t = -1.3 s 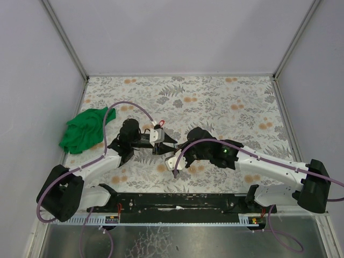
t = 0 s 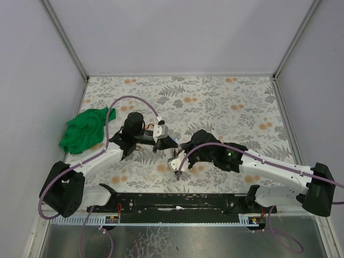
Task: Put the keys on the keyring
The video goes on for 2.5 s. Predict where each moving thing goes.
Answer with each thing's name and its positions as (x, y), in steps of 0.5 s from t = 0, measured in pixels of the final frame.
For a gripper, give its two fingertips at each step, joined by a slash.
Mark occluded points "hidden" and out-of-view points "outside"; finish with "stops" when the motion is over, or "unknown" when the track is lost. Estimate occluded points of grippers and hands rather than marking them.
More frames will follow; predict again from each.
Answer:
large metal keyring with blue handle: (176, 150) (176, 149) (174, 146) (176, 148) (175, 143) (178, 141)
robot's left gripper: (178, 145)/(178, 146) (176, 142)/(176, 142) (175, 134)/(176, 135) (174, 133)/(175, 134) (154, 120)/(166, 126) (134, 124)/(149, 124)
robot's right gripper: (181, 145)/(181, 145) (179, 146)/(179, 146) (175, 141)/(175, 141) (180, 139)/(180, 139) (192, 138)/(192, 138) (198, 138)/(205, 135)

